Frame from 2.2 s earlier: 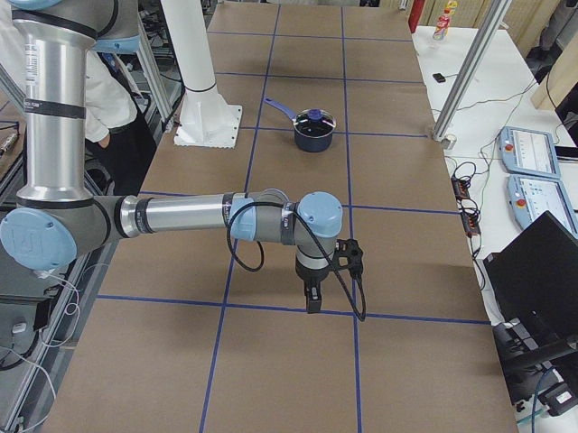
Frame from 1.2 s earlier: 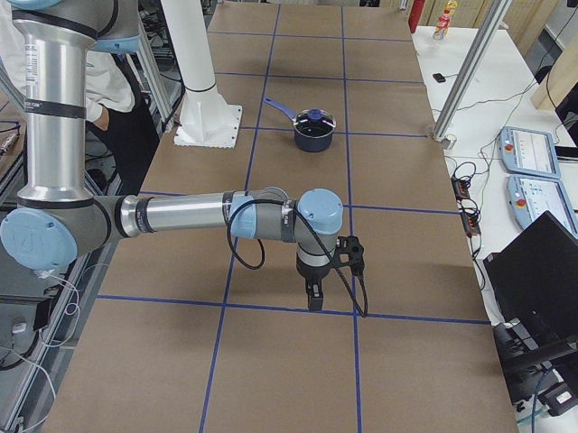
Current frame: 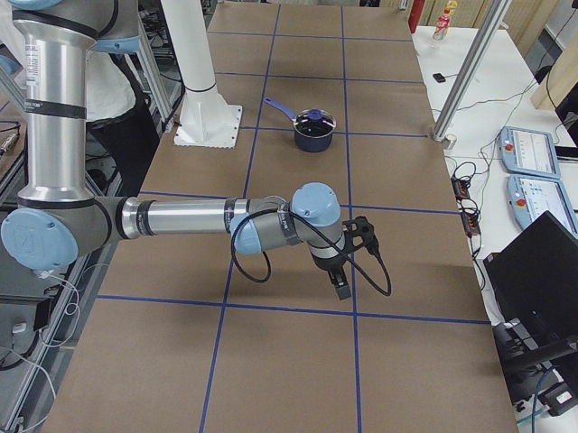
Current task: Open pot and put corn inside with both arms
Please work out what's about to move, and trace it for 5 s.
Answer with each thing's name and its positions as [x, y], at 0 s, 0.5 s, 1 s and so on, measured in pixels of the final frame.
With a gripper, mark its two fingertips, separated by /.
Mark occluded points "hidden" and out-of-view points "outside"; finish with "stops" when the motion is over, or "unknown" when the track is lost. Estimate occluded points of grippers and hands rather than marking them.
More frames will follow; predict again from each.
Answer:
glass lid with blue knob: [314, 121] [314, 121] [314, 121] [314, 121] [314, 121] [314, 121] [314, 121] [314, 120] [314, 120] [316, 107] [324, 74]
robot's left gripper: outside [352, 10]/[348, 16] [345, 40]/[343, 49] [333, 67]/[335, 79] [318, 96]/[320, 110] [314, 111]/[317, 124] [313, 111]/[316, 125] [313, 110]/[315, 123] [313, 113]/[315, 123] [313, 104]/[314, 113] [322, 67]/[320, 76]

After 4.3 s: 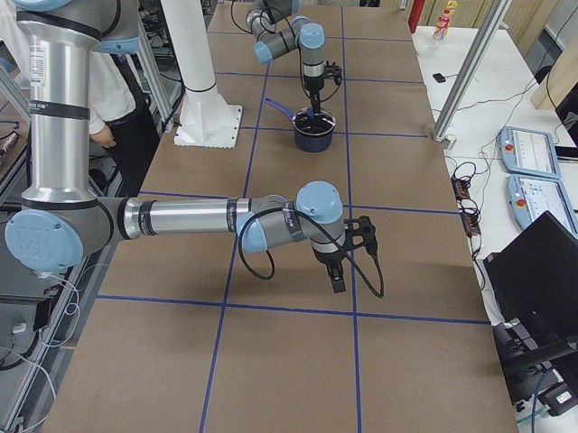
glass lid with blue knob: [313, 119] [321, 86] [329, 52] [322, 36] [315, 40] [309, 43] stops
robot's left gripper: [313, 110]/[315, 120] [317, 83]/[316, 92] [331, 43]/[327, 50] [323, 28]/[317, 34] [310, 30]/[305, 35] [309, 36]/[305, 41] [310, 35]/[303, 42] [314, 35]/[308, 41] [328, 17]/[322, 24] [332, 8]/[325, 15] [331, 7]/[324, 15]
robot's right gripper: [332, 256]/[339, 286] [332, 255]/[339, 285] [333, 250]/[339, 280] [335, 244]/[341, 273] [335, 242]/[341, 271] [335, 242]/[341, 271] [334, 241]/[340, 270] [327, 240]/[332, 269] [298, 238]/[299, 265] [279, 230]/[278, 254] [272, 218]/[271, 241]

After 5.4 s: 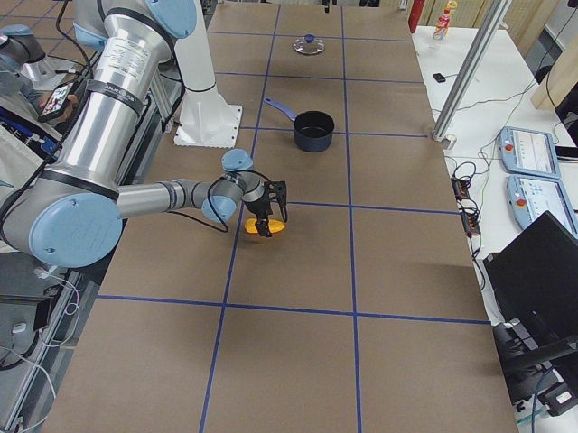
yellow corn cob: [265, 226] [265, 226] [269, 215] [284, 181] [306, 135] [313, 125] [313, 131] hidden hidden hidden hidden
robot's left gripper: [331, 7]/[325, 14] [332, 6]/[325, 14] [332, 6]/[325, 14] [331, 7]/[324, 14] [331, 7]/[324, 14] [331, 7]/[324, 15] [329, 8]/[322, 15] [327, 8]/[320, 15] [321, 3]/[317, 10] outside outside
robot's right gripper: [271, 216]/[270, 236] [269, 217]/[269, 235] [271, 217]/[271, 226] [295, 184]/[294, 193] [316, 131]/[315, 138] [319, 113]/[318, 120] [324, 115]/[321, 126] [335, 116]/[332, 131] [358, 137]/[359, 154] [364, 186]/[371, 207] [332, 260]/[338, 289]

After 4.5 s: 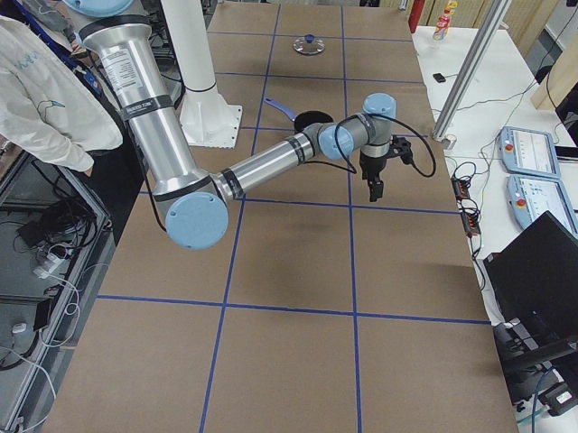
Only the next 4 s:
robot's right gripper: [365, 180]/[372, 201] [336, 254]/[343, 283] [301, 298]/[300, 332] [300, 300]/[299, 335] stops

